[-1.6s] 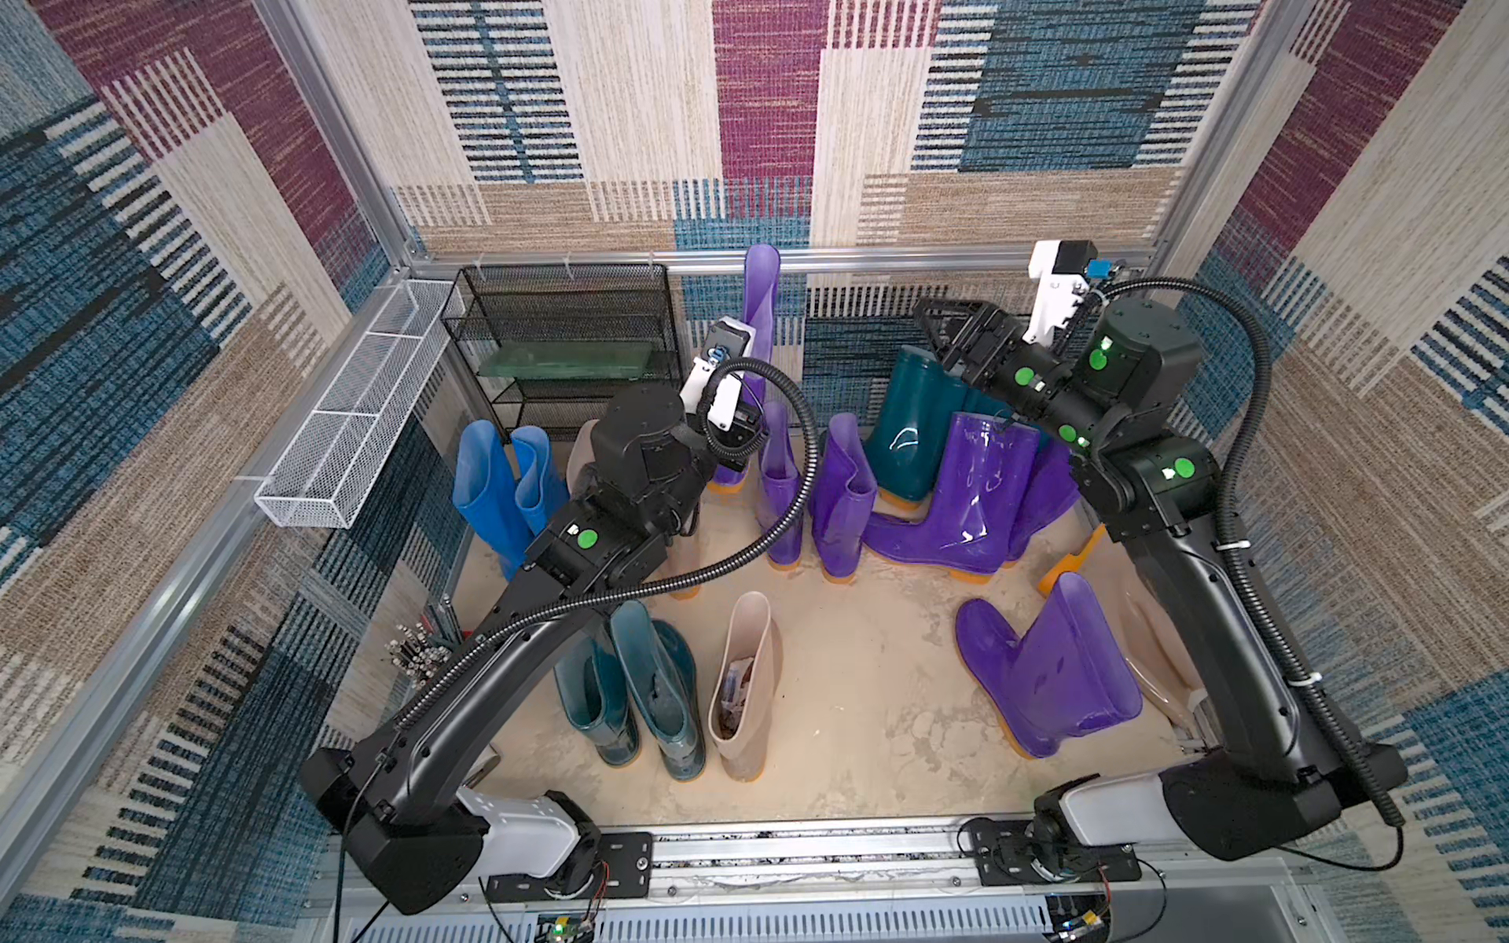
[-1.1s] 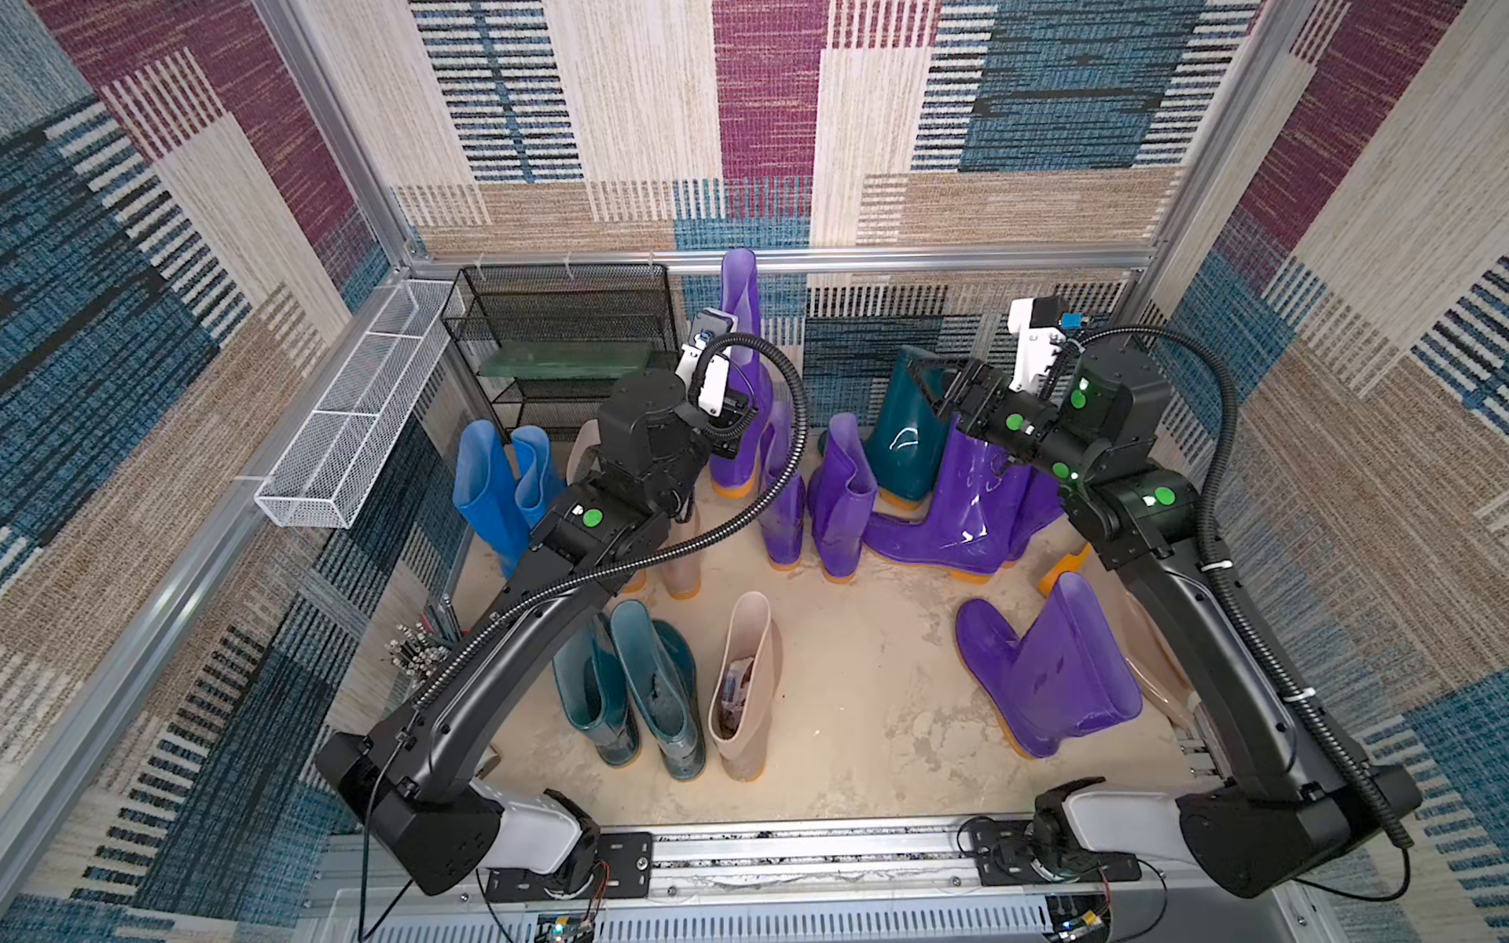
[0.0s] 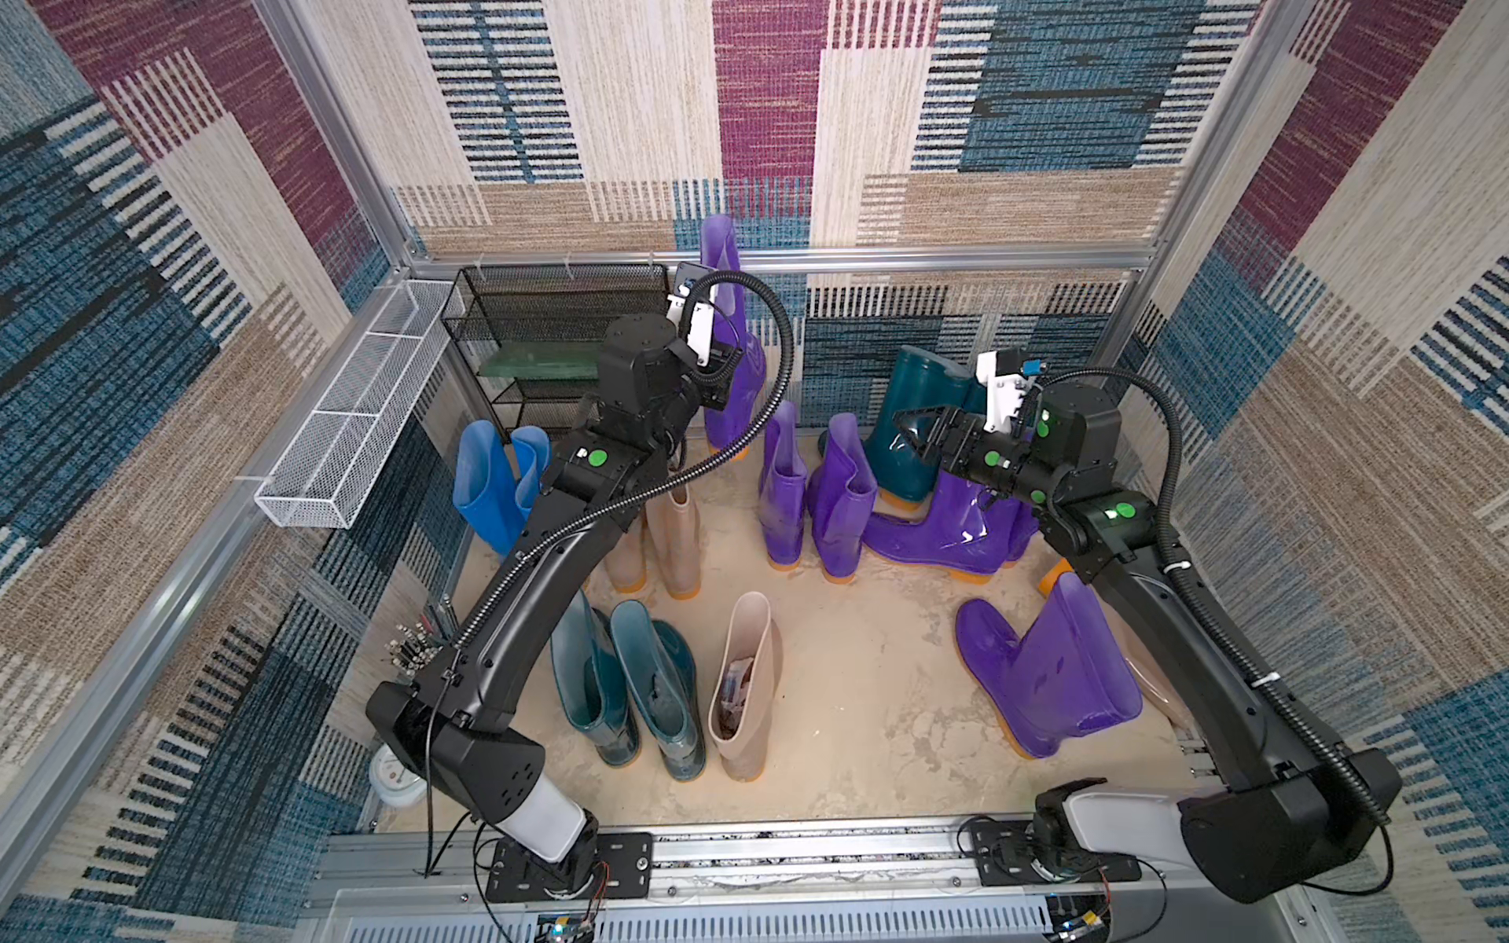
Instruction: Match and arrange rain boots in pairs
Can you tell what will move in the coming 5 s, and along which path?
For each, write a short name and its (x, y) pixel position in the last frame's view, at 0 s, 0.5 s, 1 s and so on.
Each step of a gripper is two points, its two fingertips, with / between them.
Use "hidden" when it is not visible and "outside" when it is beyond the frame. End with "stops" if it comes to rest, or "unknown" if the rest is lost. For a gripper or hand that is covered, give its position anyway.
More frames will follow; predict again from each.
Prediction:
slim purple rain boot: (729, 337) (730, 392) (730, 436) (728, 464) (724, 486) (724, 495) stops
purple rain boot: (1049, 667) (1049, 667) (1049, 667) (1049, 667) (1049, 667) (1049, 667) (1049, 667) (1043, 671) (1037, 674) (949, 649) (826, 668)
robot's left gripper: (705, 324)/(709, 326) (709, 344)/(713, 345) (717, 419)/(721, 420) (722, 458)/(726, 458) (714, 473)/(743, 474) (715, 425)/(762, 430) (788, 436)/(830, 452) (785, 484)/(826, 504) (769, 509)/(810, 533) (749, 512)/(791, 536) (735, 506)/(778, 529)
robot's right gripper: (894, 417)/(923, 429) (893, 425)/(922, 437) (885, 446)/(914, 458) (882, 461)/(910, 473) (874, 455)/(904, 468) (874, 461)/(914, 471) (942, 452)/(999, 463) (1025, 514)/(1095, 537) (1026, 584)/(1054, 592) (929, 579)/(933, 580) (818, 572)/(822, 573)

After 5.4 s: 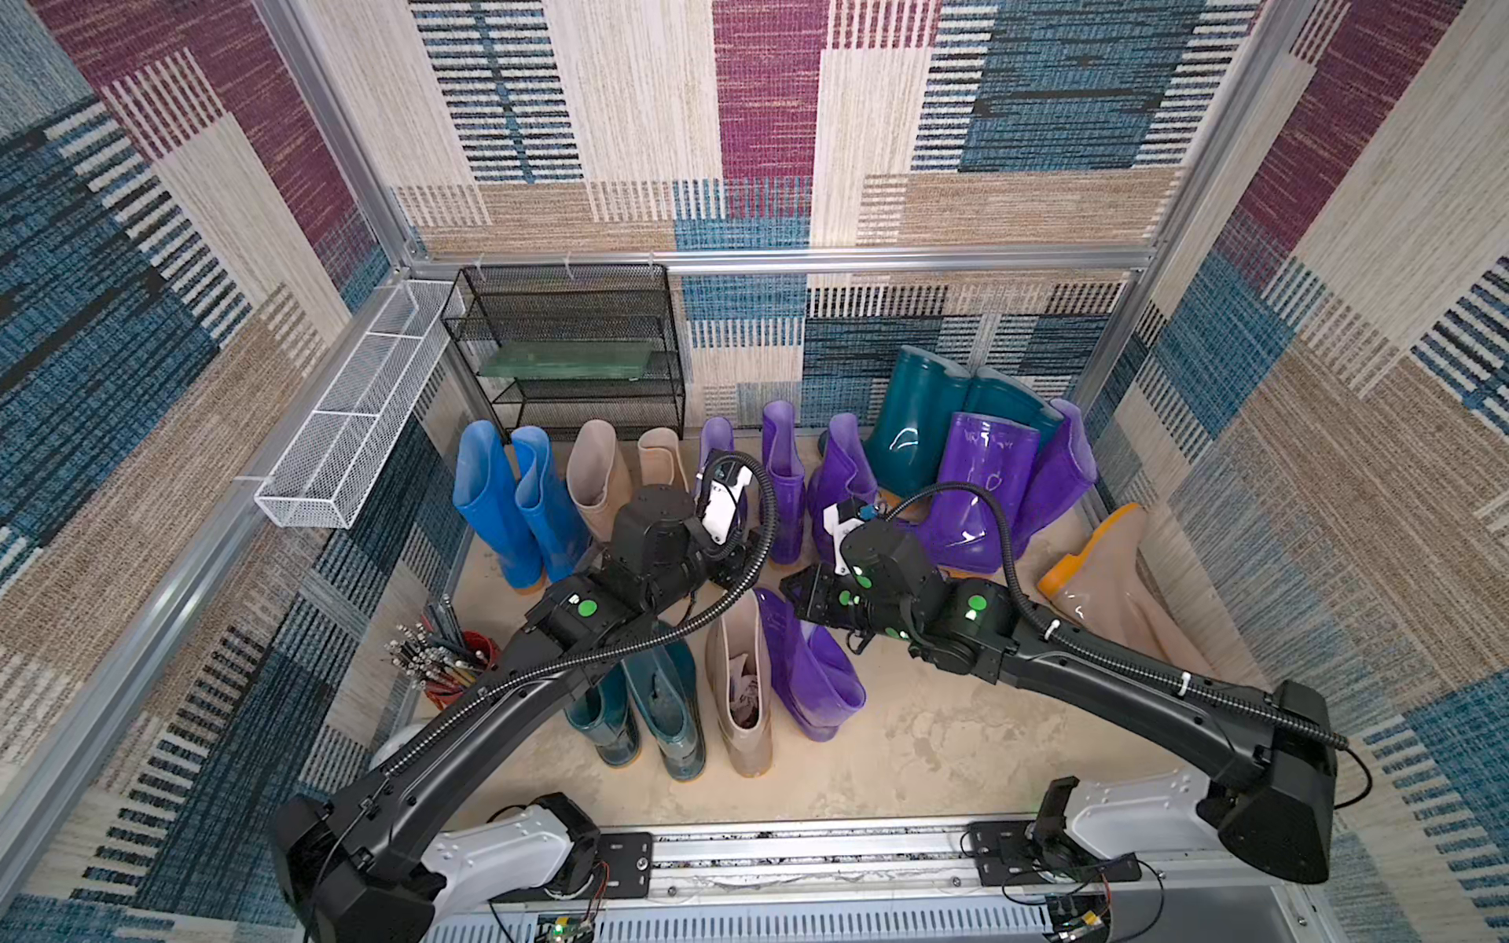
purple rain boot: (809, 660) (837, 667) (890, 691) (908, 700) (908, 700) (902, 692) (895, 681) (889, 664) (884, 638) (879, 612) (863, 578)
purple rain boot: (842, 495) (842, 495) (842, 495) (842, 495) (842, 495) (842, 495) (842, 495) (846, 492) (856, 486) (866, 479) (899, 494)
robot's left gripper: (733, 505)/(775, 527) (731, 504)/(774, 527) (742, 503)/(781, 523) (820, 577)/(858, 614) (938, 723)/(960, 781) (941, 723)/(951, 780) (948, 720)/(949, 725) (913, 680)/(915, 684) (898, 654)/(901, 658) (881, 592)/(885, 595) (865, 558)/(869, 561)
robot's right gripper: (780, 587)/(784, 588) (773, 560)/(818, 572) (829, 466)/(885, 472) (855, 463)/(856, 463) (853, 451)/(856, 451) (859, 451)/(861, 452) (862, 442)/(864, 442) (835, 436)/(875, 438) (848, 463)/(850, 463) (883, 430)/(887, 430) (939, 474)/(943, 474)

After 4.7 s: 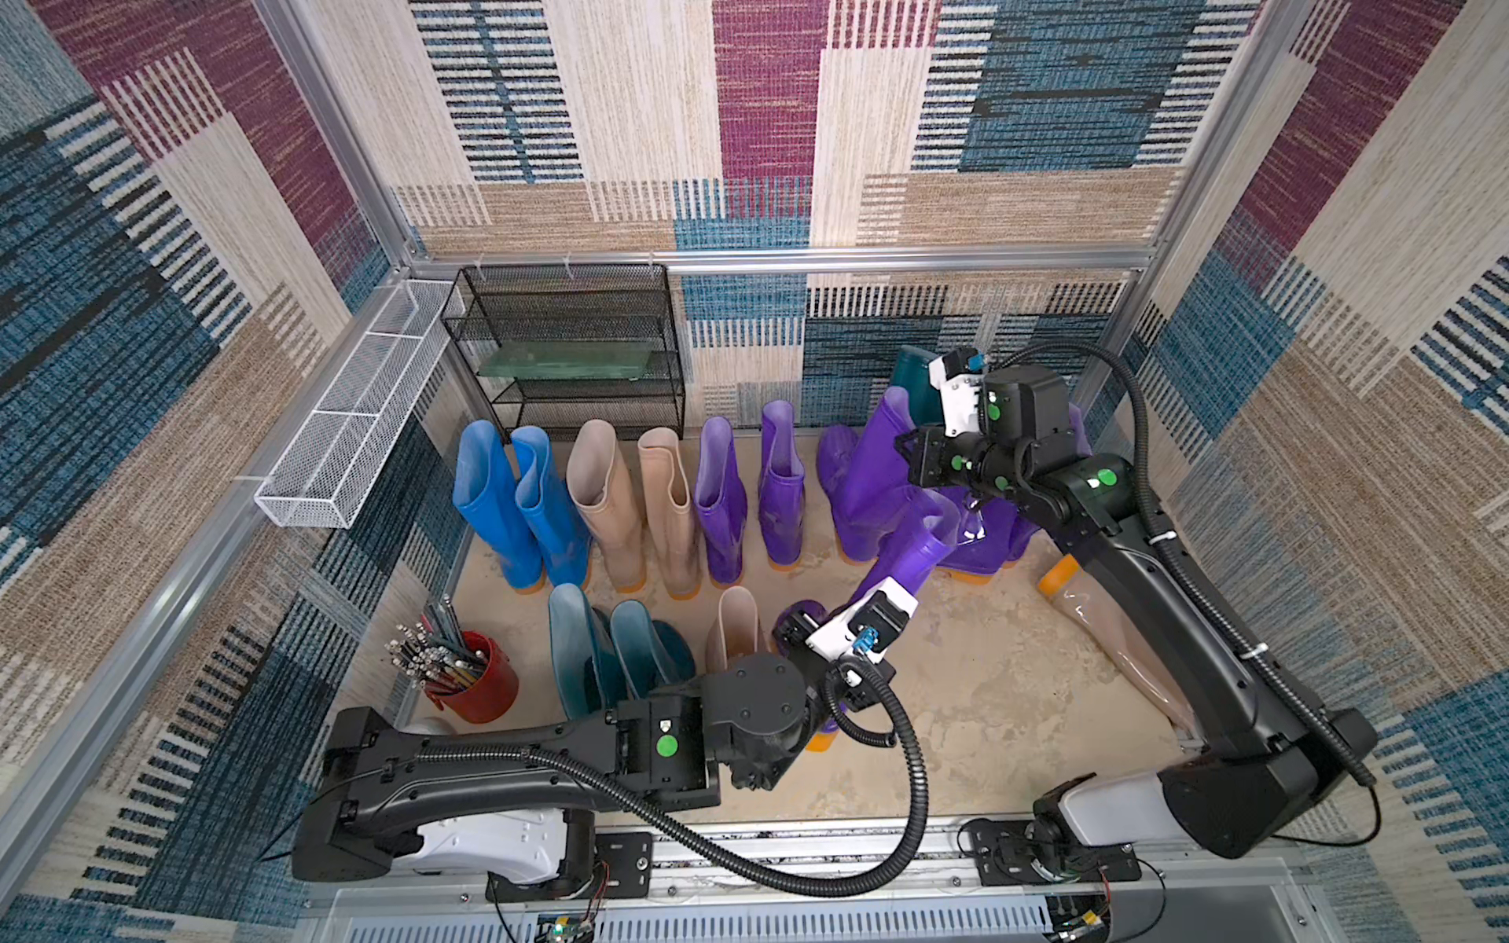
purple rain boot: (877, 601) (854, 562) (849, 562) (857, 587) (869, 611) (877, 637) (863, 660) (858, 672) stops
purple rain boot: (870, 476) (919, 507) (930, 553) (915, 611) (923, 634) stops
robot's left gripper: (883, 583)/(887, 587) (856, 541)/(860, 544) (864, 524)/(868, 527) (863, 546)/(867, 548) (873, 587)/(876, 590) (893, 644)/(908, 658) (871, 614)/(913, 656) (879, 598)/(923, 646) (880, 587)/(925, 639) (841, 555)/(886, 599) (807, 564)/(849, 599)
robot's right gripper: (896, 442)/(900, 442) (962, 483)/(966, 483) (952, 509)/(956, 509) (924, 575)/(928, 575) (924, 596)/(928, 596) (922, 602)/(950, 603) (923, 576)/(958, 576) (930, 558)/(969, 559) (1012, 520)/(1059, 533) (1071, 564)/(1119, 608) (1059, 556)/(1097, 601)

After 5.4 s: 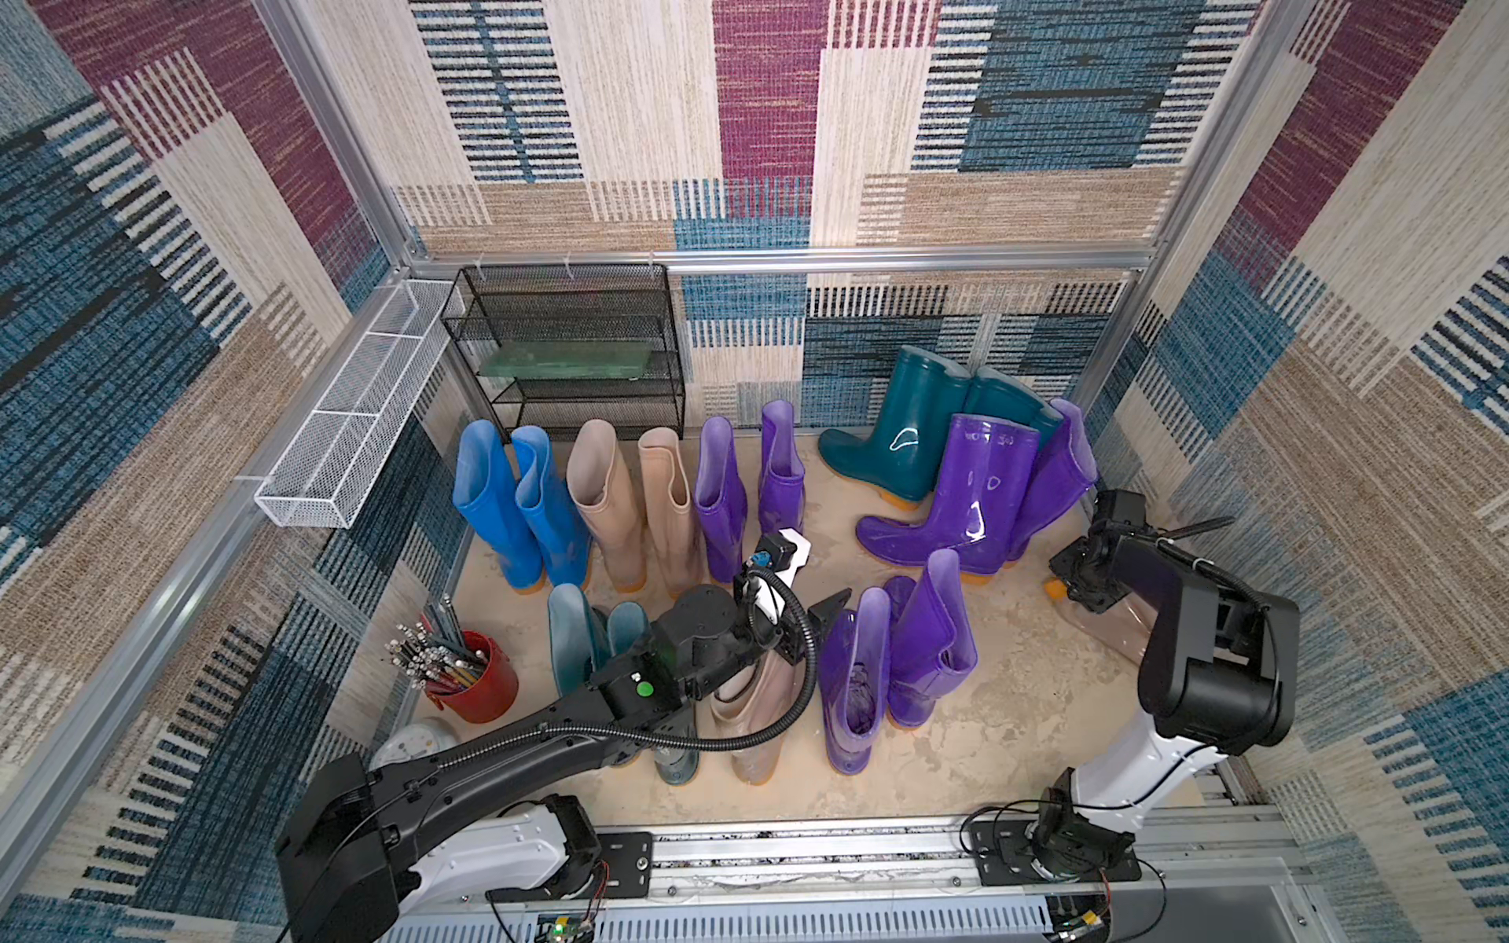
beige boot with orange sole: (1127, 608) (1118, 608) (1094, 523) (1001, 488) (959, 466) (935, 462) (877, 440) (837, 409) (842, 377) (891, 369) (939, 360)
robot's left gripper: (806, 558)/(847, 591) (814, 552)/(852, 584) (816, 511)/(862, 550) (800, 406)/(857, 437) (853, 402)/(900, 413) (866, 414)/(906, 412) (859, 421)/(868, 421) (811, 353)/(818, 350) (785, 321)/(787, 319) (780, 323)/(780, 321) (765, 360)/(775, 350)
robot's right gripper: (1063, 574)/(1082, 595) (1049, 573)/(1065, 588) (1033, 536)/(1053, 549) (942, 518)/(967, 521) (897, 516)/(922, 515) (871, 512)/(896, 510) (837, 514)/(888, 505) (950, 467)/(1013, 481) (945, 426)/(959, 453) (908, 392)/(908, 409) (928, 376)/(930, 377)

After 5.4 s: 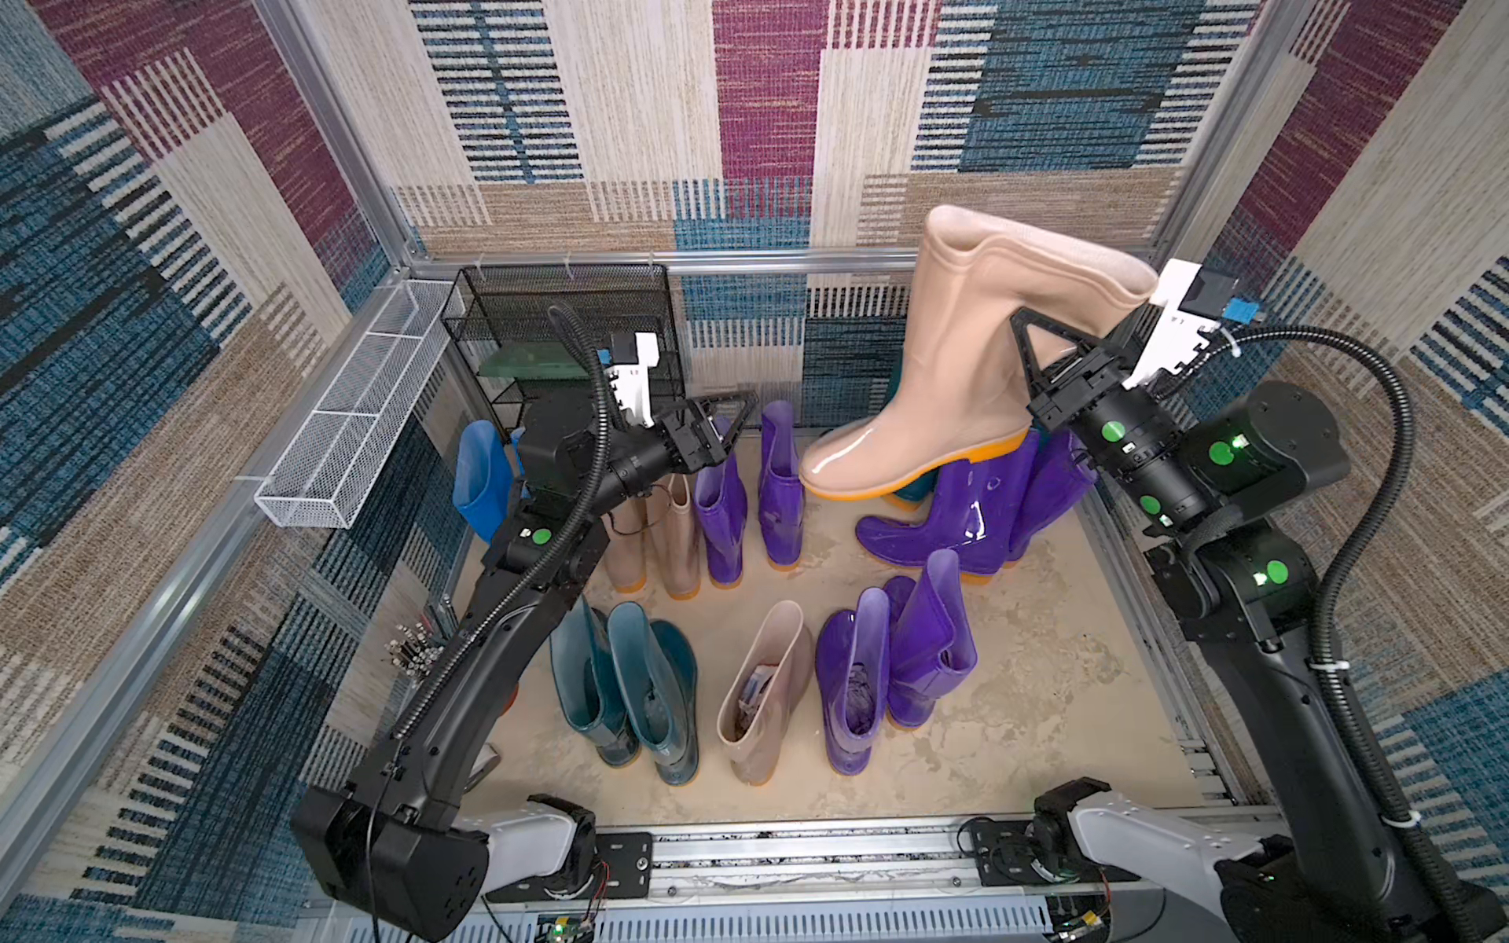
beige boot with orange sole: (978, 354) (1003, 373) (1120, 443) (1070, 527) (1037, 587) (1025, 617) (1014, 642) (1015, 643) (1018, 639) (1027, 615) (1016, 528)
beige rain boot: (762, 691) (762, 691) (762, 691) (778, 694) (791, 694) (792, 692) (777, 684) (757, 662) (739, 648) (735, 670) (729, 675)
robot's left gripper: (713, 401)/(753, 396) (739, 487)/(787, 508) (749, 586)/(797, 625) (782, 647)/(803, 664) (827, 625)/(829, 626) (808, 629)/(810, 631) (782, 631)/(785, 633) (766, 616)/(769, 618) (736, 608)/(739, 610) (724, 621)/(727, 623) (717, 623)/(720, 624)
robot's right gripper: (1019, 311)/(1022, 312) (1054, 362)/(1058, 363) (1120, 446)/(1125, 448) (1098, 544)/(1104, 546) (1053, 569)/(1058, 571) (1009, 590)/(1042, 603) (1034, 568)/(1092, 599) (1033, 571)/(1095, 604) (1060, 591)/(1066, 594) (1062, 573)/(1069, 575) (1061, 476)/(1068, 478)

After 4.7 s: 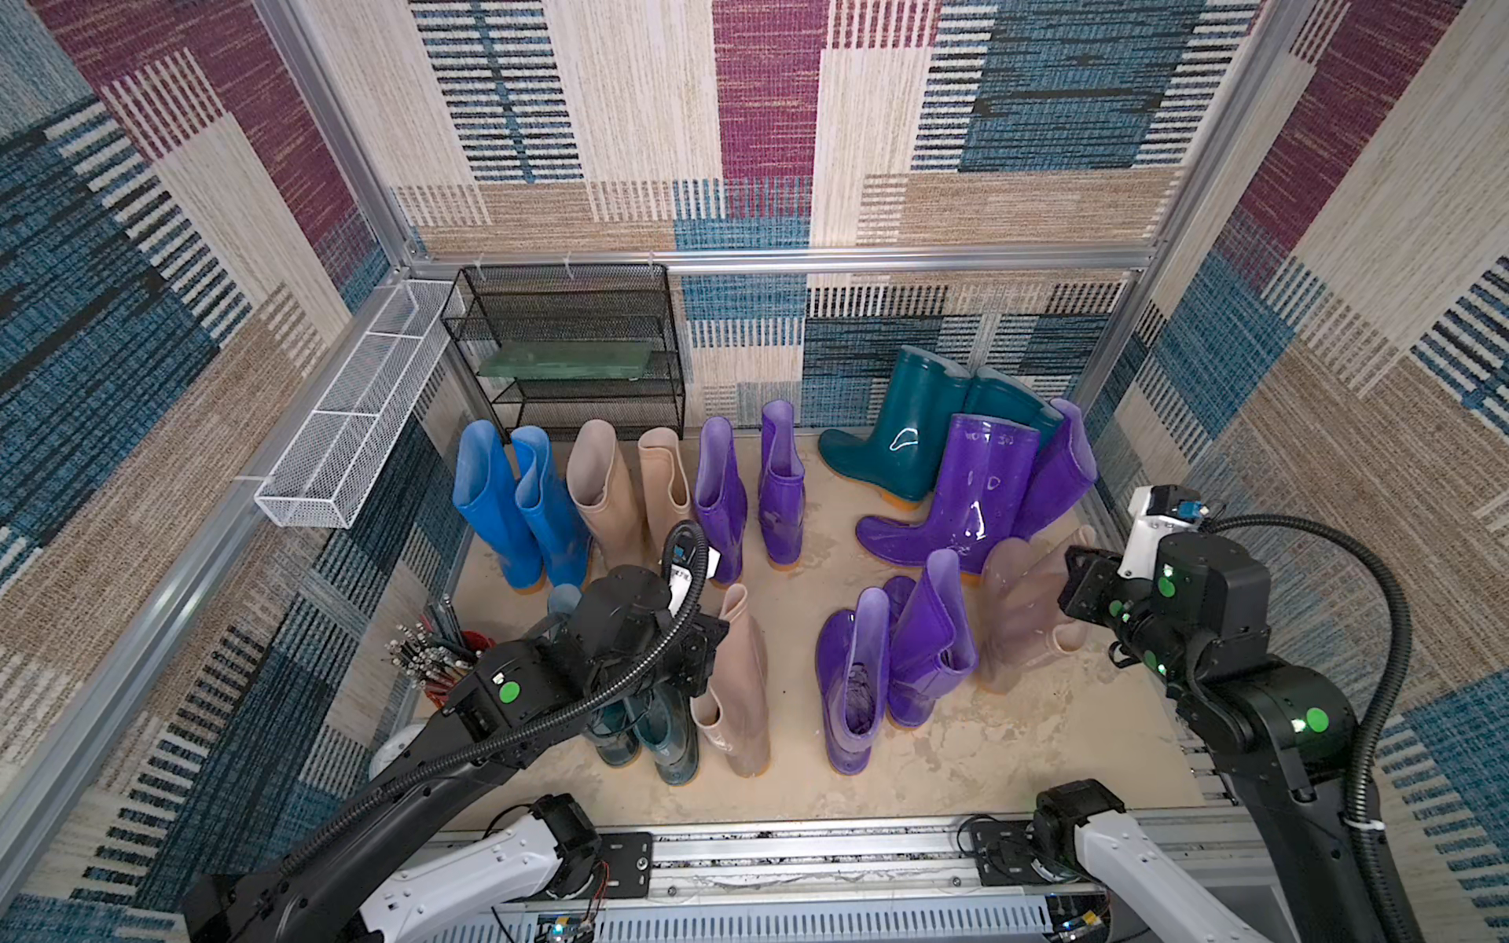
beige boot with orange sole: (1030, 606) (1007, 476) (863, 420) (825, 434) (788, 497) (784, 572) (780, 634) (780, 645) stops
beige rain boot: (733, 679) (726, 672) (712, 660) stops
robot's left gripper: (723, 625)/(726, 627) (710, 616)/(713, 618) (697, 606)/(701, 607) (696, 595)/(700, 596) (695, 594)/(699, 595) (695, 595)/(699, 595) (698, 594)/(701, 595) (704, 596)/(708, 597) (702, 595)/(716, 599) (690, 554)/(726, 567) (769, 509)/(804, 530)
robot's right gripper: (1069, 550)/(1076, 552) (1022, 412)/(1029, 413) (908, 348)/(914, 348) (827, 354)/(834, 353) (798, 438)/(806, 436) (773, 533)/(780, 530) (780, 592)/(787, 590) (783, 602)/(790, 602) (749, 596)/(787, 596) (793, 522)/(841, 520) (980, 438)/(1023, 454)

